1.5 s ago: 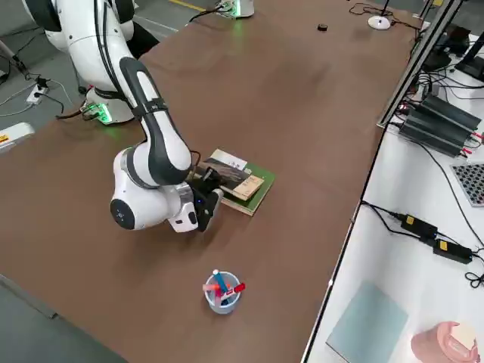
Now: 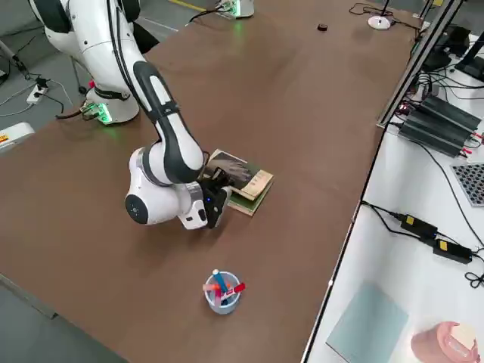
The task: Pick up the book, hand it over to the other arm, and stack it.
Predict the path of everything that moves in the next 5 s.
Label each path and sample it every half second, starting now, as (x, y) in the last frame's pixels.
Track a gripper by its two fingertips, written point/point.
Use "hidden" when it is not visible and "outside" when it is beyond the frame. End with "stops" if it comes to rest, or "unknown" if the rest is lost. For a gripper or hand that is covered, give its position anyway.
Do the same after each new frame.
black gripper: (231, 179)/(229, 184) (230, 181)/(228, 186) (229, 183)/(227, 188) (228, 185)/(226, 190) (225, 183)/(223, 192) (223, 181)/(220, 194) (223, 180)/(219, 195) (223, 179)/(219, 197) (225, 179)/(224, 190) (228, 181)/(231, 178) (226, 194)/(238, 182)

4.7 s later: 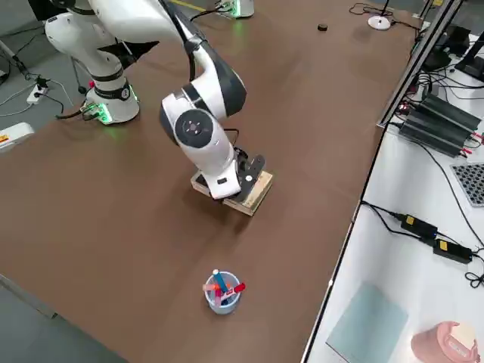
black gripper: (229, 181)/(234, 172) (224, 203)/(240, 188) (235, 189)/(252, 173) (246, 175)/(264, 158) (255, 151)/(274, 134) (262, 114)/(282, 97) (258, 93)/(279, 76) (251, 76)/(272, 59) (244, 59)/(266, 42) stops

